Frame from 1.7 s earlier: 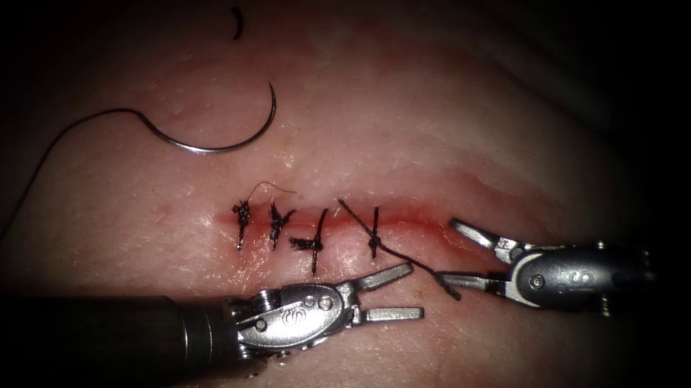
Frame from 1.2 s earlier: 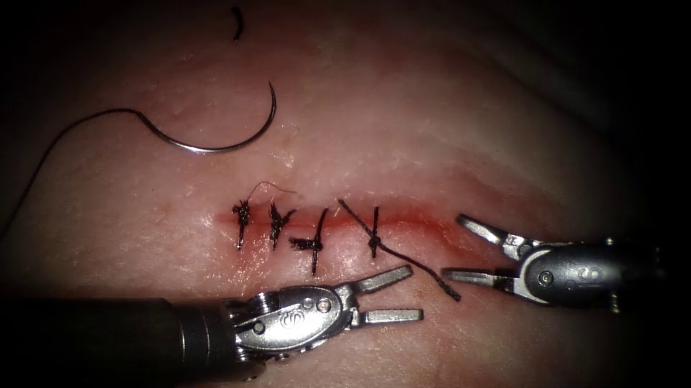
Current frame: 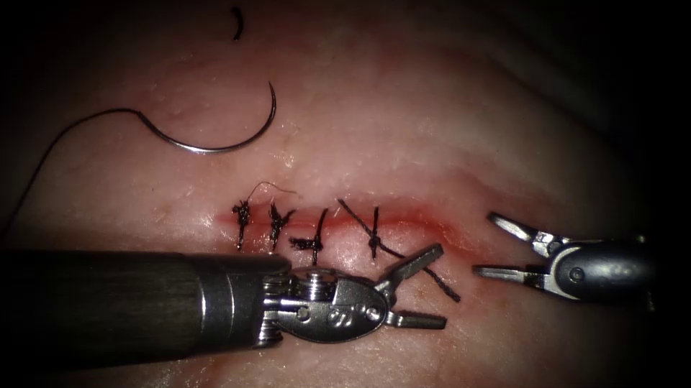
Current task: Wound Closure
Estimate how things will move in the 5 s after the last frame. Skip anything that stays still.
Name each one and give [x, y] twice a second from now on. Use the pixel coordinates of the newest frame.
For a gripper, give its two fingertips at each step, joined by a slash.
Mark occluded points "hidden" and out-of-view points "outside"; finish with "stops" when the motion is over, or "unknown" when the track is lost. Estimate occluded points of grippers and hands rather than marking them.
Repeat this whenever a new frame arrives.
short black suture tail: [428, 271] [423, 276] [418, 281] [413, 286] [404, 290] [400, 293] [397, 296] [395, 298] [398, 303] [403, 310] [408, 316]
left gripper: [441, 249]/[445, 323] [441, 259]/[444, 311] [441, 268]/[443, 299] [439, 277]/[440, 289] [429, 280]/[430, 293] [426, 282]/[428, 295] [425, 285]/[427, 298] [424, 287]/[427, 301] [427, 296]/[429, 310] [430, 306]/[432, 320] [433, 316]/[436, 330]
right gripper: [489, 216]/[474, 271] [475, 222]/[463, 280] [461, 229]/[452, 290] [443, 234]/[437, 297] [407, 232]/[404, 297] [380, 231]/[379, 295] [355, 229]/[357, 292] [330, 228]/[334, 288] [345, 221]/[345, 283] [370, 213]/[365, 277] [394, 204]/[385, 271]

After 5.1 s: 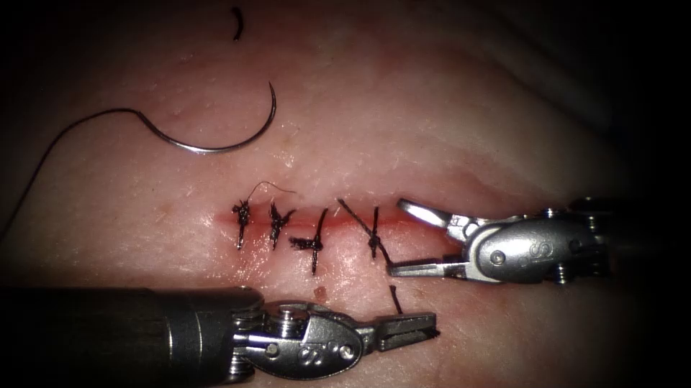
short black suture tail: [409, 317] [478, 349] [526, 373] [500, 364] stops
left gripper: [434, 318]/[436, 332] outside outside [453, 334]/[468, 387] [370, 343]/[391, 387] [337, 276]/[366, 383] [318, 192]/[360, 307] [293, 126]/[338, 218] [273, 79]/[314, 143] [268, 99]/[295, 144] [254, 109]/[281, 149]
right gripper: [399, 203]/[389, 269] [491, 186]/[476, 250] [562, 174]/[543, 236] [553, 179]/[533, 243] [547, 182]/[527, 246] [537, 187]/[518, 252] [532, 190]/[513, 255] [531, 191]/[511, 257] stops

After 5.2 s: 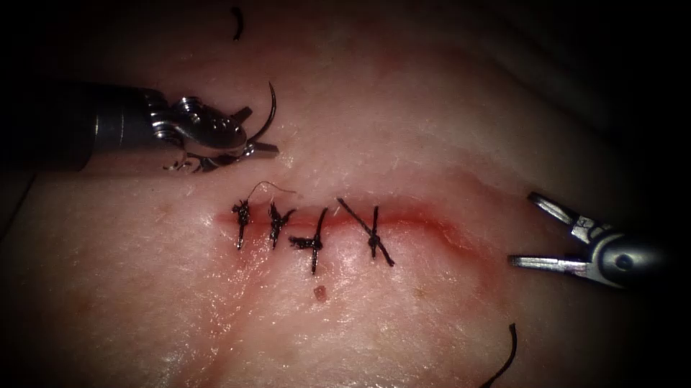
curved suture needle: [219, 134] [225, 132] [225, 129] [226, 135] [240, 153] [253, 172] [280, 202] [311, 234] [341, 266] [365, 289] [385, 304]
long black suture thread: [54, 150] [55, 147] [57, 148] [59, 135] [68, 123] [70, 127] [90, 146] [114, 170] [145, 184] [175, 192] [193, 197]
left gripper: [249, 110]/[276, 149] [256, 121]/[276, 148] [261, 129]/[273, 144] [265, 136]/[274, 153] [286, 162]/[289, 182] [301, 185]/[304, 207] [330, 223]/[329, 246] [362, 264]/[357, 288] [391, 300]/[382, 325] [416, 328]/[404, 353] [436, 346]/[422, 371]
right gripper: [529, 195]/[510, 261] [529, 198]/[510, 263] [530, 200]/[510, 265] [529, 204]/[510, 269] [530, 204]/[512, 270] [531, 196]/[515, 262] [509, 182]/[497, 244] [482, 168]/[474, 224] [452, 171]/[449, 219] [416, 185]/[420, 227] [385, 199]/[392, 237]

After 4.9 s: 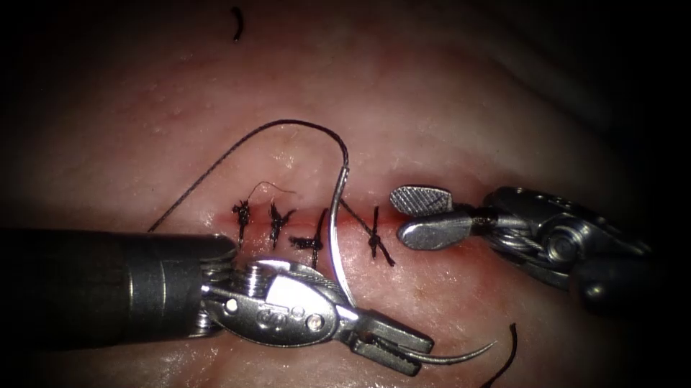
curved suture needle: [381, 303] [402, 307] [414, 313] [396, 308] [397, 266] [399, 237] [399, 229] [396, 231] [380, 235] [375, 239] [379, 247]
long black suture thread: [191, 196] [203, 198] [209, 199] [201, 201] [214, 199] [226, 196] [230, 196] [229, 197] [224, 192] stops
left gripper: [432, 345]/[418, 370] [453, 351]/[438, 376] [464, 354]/[449, 380] [468, 362]/[449, 386] [468, 331]/[426, 387] [449, 287]/[417, 372] [435, 271]/[427, 339] [436, 291]/[432, 315] [416, 302]/[411, 324] [410, 308]/[404, 329] [414, 314]/[407, 335]
right gripper: [391, 196]/[398, 234] [361, 212]/[369, 250] [337, 222]/[343, 253] [329, 235]/[331, 249] [345, 207]/[346, 213] [357, 182]/[357, 187] [360, 175]/[360, 180] [358, 178]/[358, 183] [375, 175]/[370, 187] [376, 192]/[369, 215] [359, 208]/[356, 237]

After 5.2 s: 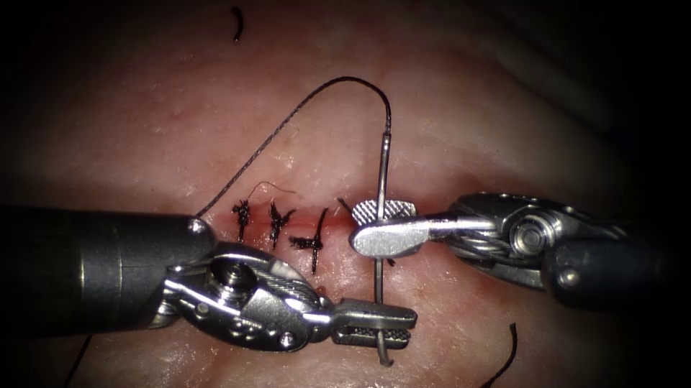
curved suture needle: [381, 251] [389, 260] [389, 262] [407, 257] [435, 246] [483, 224] [502, 225] [518, 228] [519, 241] [521, 263] [525, 262]
long black suture thread: [227, 189] [230, 194] [231, 192] [245, 187] [268, 180] [310, 175] [330, 172] [346, 171] [349, 178] [352, 195] [352, 209]
left gripper: [416, 318]/[408, 339] [423, 327]/[417, 348] [425, 329]/[418, 350] [418, 309]/[411, 363] [406, 275]/[399, 384] [396, 228]/[407, 356] [396, 220]/[405, 311] [395, 215]/[403, 275] [408, 228]/[414, 269] [433, 245]/[437, 262] [416, 251]/[420, 263]
right gripper: [353, 211]/[352, 240] [341, 216]/[343, 236] [343, 217]/[344, 231] [362, 206]/[363, 217] [393, 188]/[393, 198] [448, 157]/[448, 170] [473, 151]/[471, 166] [493, 147]/[491, 163] [496, 155]/[492, 173] [496, 175]/[493, 196] [501, 173]/[498, 194]

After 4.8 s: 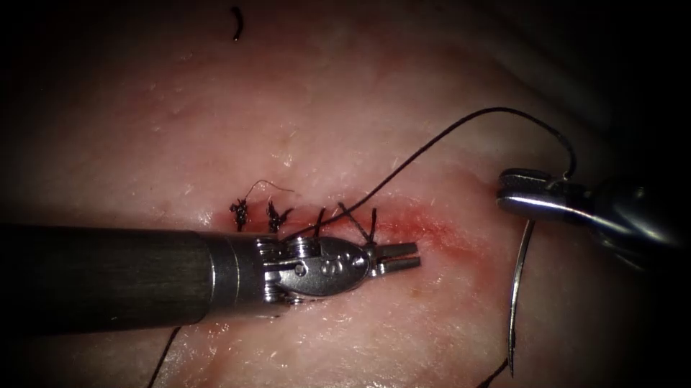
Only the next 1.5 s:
curved suture needle: [525, 266] [526, 257] [500, 205] [475, 178]
long black suture thread: [351, 208] [354, 210] [342, 214] [331, 211]
left gripper: [416, 248]/[420, 262] [417, 255]/[419, 265] [414, 262]/[416, 272] [412, 264]/[415, 275]
right gripper: [501, 178]/[498, 199] [502, 165]/[498, 185] [479, 121]/[474, 145] [459, 93]/[452, 119]

